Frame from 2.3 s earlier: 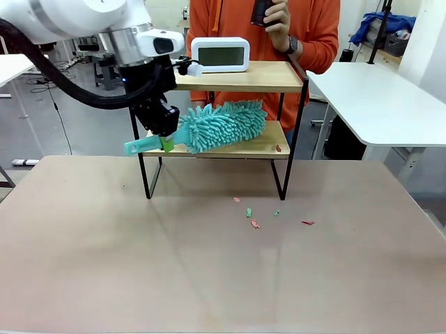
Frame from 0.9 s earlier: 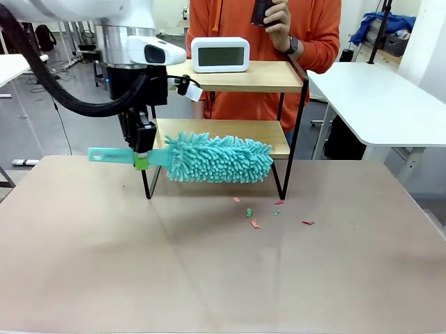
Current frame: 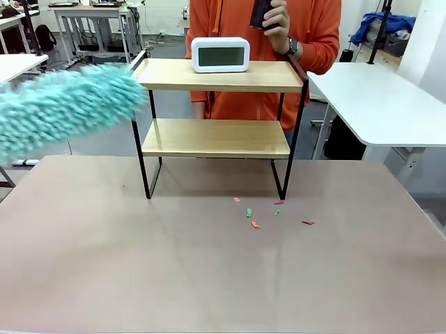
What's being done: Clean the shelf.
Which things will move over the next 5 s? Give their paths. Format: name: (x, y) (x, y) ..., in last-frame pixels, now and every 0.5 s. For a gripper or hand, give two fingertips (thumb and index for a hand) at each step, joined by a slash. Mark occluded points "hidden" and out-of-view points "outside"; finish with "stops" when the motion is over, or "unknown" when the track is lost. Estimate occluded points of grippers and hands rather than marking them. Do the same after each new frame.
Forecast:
turquoise microfiber duster: (52, 113) (27, 114) (13, 112) (16, 97) (26, 70) (47, 64) (56, 61) (146, 141) (188, 175) (186, 175) (185, 172)
black cylindrical cup: (264, 10) (263, 11) (262, 13) (260, 36) (256, 92) (254, 117) stops
hand on the right: (274, 4)/(270, 3) (273, 5)/(269, 4) (272, 7)/(267, 5) (269, 29)/(266, 28) (263, 79)/(266, 82) (262, 99)/(267, 106) (280, 111)/(285, 127) outside outside (296, 136)/(300, 146) (295, 138)/(298, 150)
robot's left gripper: outside outside outside outside outside outside outside outside (20, 199)/(31, 198) (26, 191)/(35, 191) (28, 188)/(37, 188)
robot's right gripper: outside outside outside outside outside (423, 64)/(429, 19) (395, 73)/(402, 27) (325, 102)/(329, 61) (288, 151)/(293, 114) (286, 181)/(292, 159) (288, 182)/(295, 168)

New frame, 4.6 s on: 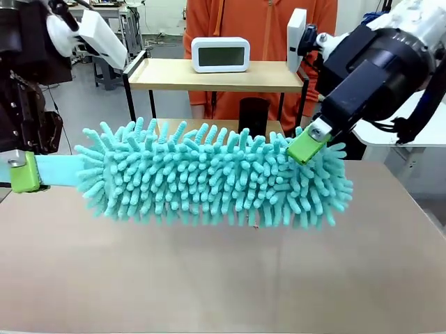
turquoise microfiber duster: (185, 173) (185, 172) (185, 171) (188, 171) (208, 161) (266, 145) (347, 128) (429, 111) (427, 120) (425, 128) (424, 128)
hand on the right: (296, 136)/(300, 146) (295, 139)/(298, 151) (295, 141)/(298, 152) (295, 141)/(298, 152) outside outside outside (291, 148)/(293, 159) (337, 131)/(344, 138) (384, 114)/(394, 116) (392, 108)/(403, 110)
robot's left gripper: (26, 190)/(35, 191) (28, 188)/(37, 189) (28, 190)/(37, 191) (31, 190)/(42, 191) (62, 165)/(73, 167) outside outside outside stops
robot's right gripper: (287, 179)/(295, 158) (286, 185)/(291, 175) (285, 187)/(289, 180) (284, 187)/(286, 185) (287, 184)/(289, 181) (342, 144)/(345, 138) outside outside (439, 148)/(440, 141) outside (445, 145)/outside

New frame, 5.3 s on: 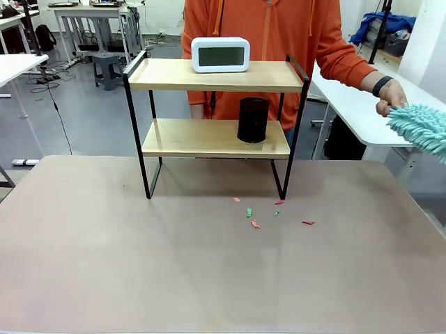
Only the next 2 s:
turquoise microfiber duster: (424, 127) (393, 111) (297, 28) (255, 33) (251, 33)
hand on the right: (392, 106)/(403, 108) (355, 104)/(364, 106) (288, 68)/(292, 72) (257, 70)/(253, 77) (254, 70)/(249, 77)
hand on the left: (203, 136)/(199, 148) (203, 136)/(199, 148) (195, 138)/(191, 150) (178, 141)/(174, 152) (174, 143)/(170, 153)
robot's left gripper: outside outside outside/(0, 127) (47, 85)/(56, 138) (36, 80)/(48, 135)
robot's right gripper: outside (437, 150)/(443, 116) (377, 137)/(383, 91) (331, 135)/(337, 88) (338, 134)/(344, 87)

